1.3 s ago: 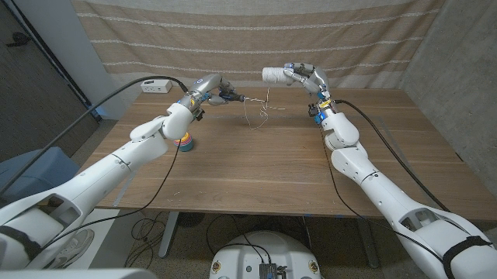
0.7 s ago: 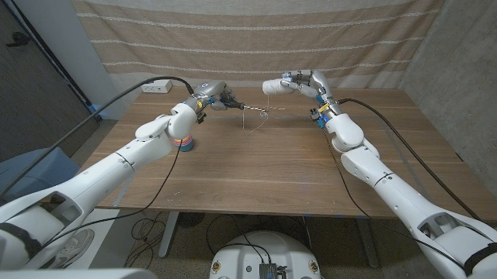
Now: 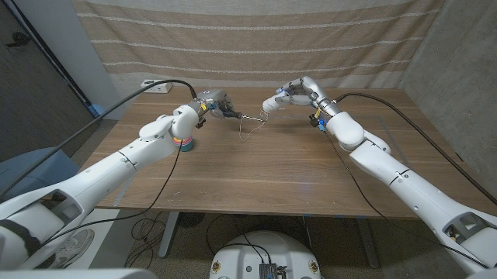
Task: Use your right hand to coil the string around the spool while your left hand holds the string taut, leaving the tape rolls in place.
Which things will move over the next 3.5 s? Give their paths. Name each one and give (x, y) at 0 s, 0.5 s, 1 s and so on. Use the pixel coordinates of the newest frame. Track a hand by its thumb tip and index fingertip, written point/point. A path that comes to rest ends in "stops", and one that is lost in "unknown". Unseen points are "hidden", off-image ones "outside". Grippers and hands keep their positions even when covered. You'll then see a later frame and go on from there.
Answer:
black-handled screwdriver: (240, 116) (240, 123) (239, 129) stops
white string spool: (276, 102) (280, 113) (285, 121) (288, 127) (293, 128) (301, 133) (305, 136) (305, 136)
left robot hand: (224, 118)/(233, 110) (221, 123)/(232, 118) (220, 128)/(230, 124) (222, 129)/(232, 121) (229, 128)/(237, 111) (237, 122)/(239, 99) (243, 107)/(239, 85) (242, 98)/(236, 78)
right robot hand: (275, 100)/(276, 91) (276, 111)/(278, 102) (281, 118)/(281, 111) (284, 123)/(283, 117) (283, 122)/(285, 113) (281, 115)/(285, 103) (278, 103)/(285, 91) (281, 95)/(288, 83)

